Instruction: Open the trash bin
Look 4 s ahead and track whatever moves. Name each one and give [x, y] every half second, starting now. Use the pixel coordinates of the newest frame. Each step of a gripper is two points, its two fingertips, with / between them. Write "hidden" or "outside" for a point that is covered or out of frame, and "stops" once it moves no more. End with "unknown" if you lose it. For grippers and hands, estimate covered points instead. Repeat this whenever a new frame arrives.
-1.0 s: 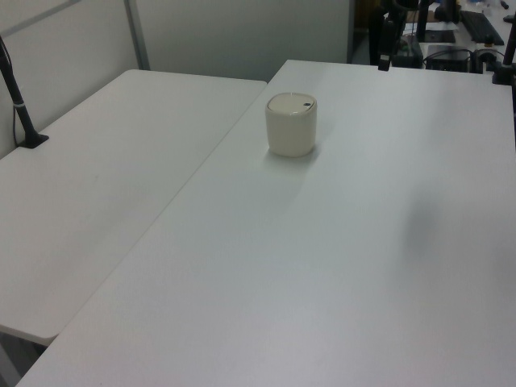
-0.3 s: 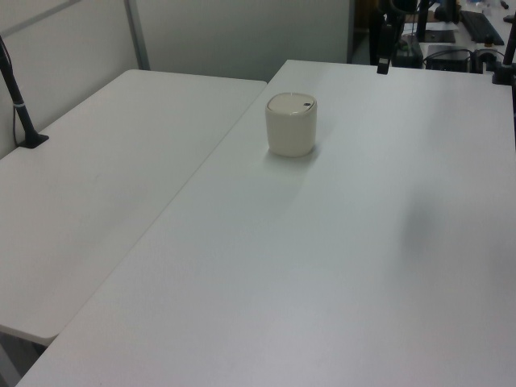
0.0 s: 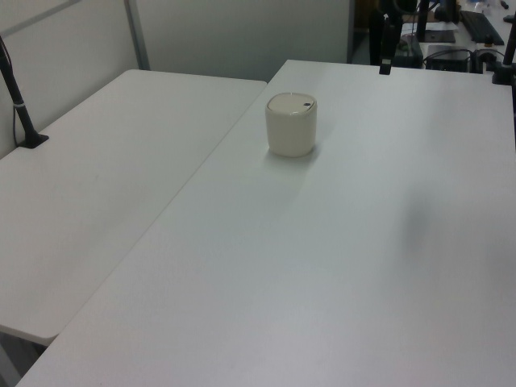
cream trash bin lid: [291, 103] [291, 103] [291, 103] [291, 103] [291, 103] [286, 97] [277, 85] stops
gripper: [389, 57]/[384, 73] [375, 62]/[374, 72] [330, 66]/[330, 66] [311, 78]/[311, 78] [306, 101]/[306, 101] [307, 94]/[307, 94] [330, 52]/[328, 52] [375, 44]/[359, 47] [397, 51]/[381, 65]

